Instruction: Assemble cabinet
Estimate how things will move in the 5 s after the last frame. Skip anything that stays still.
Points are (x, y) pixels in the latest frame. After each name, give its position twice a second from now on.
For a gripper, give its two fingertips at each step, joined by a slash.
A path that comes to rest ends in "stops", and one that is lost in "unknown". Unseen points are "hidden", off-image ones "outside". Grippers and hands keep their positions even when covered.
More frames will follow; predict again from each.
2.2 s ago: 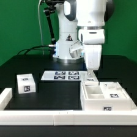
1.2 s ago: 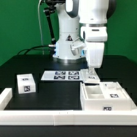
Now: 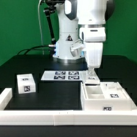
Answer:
white cabinet door: (91, 76) (90, 77) (90, 77) (90, 78) (90, 79) (91, 82) (91, 84) (92, 86) (94, 89) (94, 90) (94, 90)
gripper: (90, 74)/(90, 73) (89, 75)/(89, 74) (89, 75)/(89, 74) (90, 75)/(90, 75) (90, 77)/(90, 76) (91, 80)/(90, 79) (91, 80)/(91, 79) (92, 84)/(92, 84) (96, 89)/(95, 88) (94, 89)/(94, 88) (93, 90)/(88, 82)

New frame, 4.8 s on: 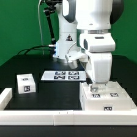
white cabinet door: (94, 90) (94, 90) (94, 90) (94, 90) (94, 90) (94, 90) (94, 90) (94, 90) (92, 90) (90, 89) (88, 88)
white cabinet door: (111, 89) (111, 89) (111, 89) (111, 89) (111, 89) (111, 89) (111, 89) (111, 89) (109, 89) (107, 89) (105, 87)
white cabinet body: (104, 96) (104, 96) (104, 96) (104, 96) (104, 96) (104, 96) (104, 96) (104, 96) (103, 96) (100, 95) (98, 93)
gripper: (94, 91)/(90, 86) (89, 79)/(84, 74) (86, 77)/(86, 74) (83, 76)/(95, 73) (82, 78)/(100, 75) (80, 79)/(104, 76) (83, 85)/(107, 82) (84, 94)/(107, 91) (87, 96)/(102, 93) (94, 95)/(95, 94) (92, 91)/(92, 91)

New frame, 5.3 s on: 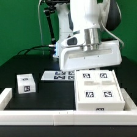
white cabinet door: (88, 85) (89, 83) (91, 84) (93, 84) (95, 85) (97, 88) (98, 91) (98, 94) stops
white cabinet door: (106, 85) (107, 83) (109, 84) (111, 84) (114, 85) (117, 88) (117, 91) (118, 94) stops
white cabinet body: (98, 91) (98, 86) (101, 86) (102, 86) (104, 86) (106, 87) (107, 88) (108, 89) stops
gripper: (93, 81)/(93, 81) (95, 69)/(95, 69) (98, 70)/(98, 70) (99, 64)/(99, 64) (100, 61)/(100, 61) (100, 59)/(100, 59) (101, 60)/(105, 59) (73, 71)/(89, 68) (30, 69)/(54, 67) (28, 70)/(51, 67) (14, 74)/(37, 71)

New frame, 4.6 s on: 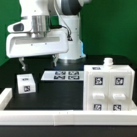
white cabinet top block: (26, 83) (26, 83) (26, 83) (26, 83) (28, 81) (29, 79) (39, 70) (55, 55) (68, 43) (88, 43) (99, 44)
gripper: (27, 70)/(51, 68) (13, 76)/(35, 73) (14, 80)/(36, 77) (13, 83)/(35, 81) (15, 85)/(36, 82) (18, 84)/(33, 82) (29, 66)/(45, 65) (54, 43)/(72, 43) (56, 44)/(75, 43) (72, 41)/(92, 40) (86, 46)/(107, 44)

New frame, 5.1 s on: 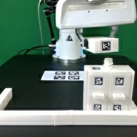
white cabinet door: (98, 94) (98, 94) (98, 94) (97, 94) (98, 94) (98, 94) (98, 94) (98, 94) (98, 93) (99, 92) (100, 91)
white cabinet top block: (100, 45) (106, 49) (112, 53) (110, 59) (110, 60) (110, 60) (109, 60) (109, 60) (109, 59) (111, 59) (113, 59)
gripper: (86, 46)/(107, 44) (95, 52)/(116, 49) (98, 55)/(118, 53) (96, 60)/(116, 57) (96, 62)/(117, 59) (96, 62)/(117, 59) (97, 62)/(118, 59) (100, 61)/(121, 60) (103, 60)/(119, 61) (107, 60)/(118, 61) (114, 59)/(114, 62)

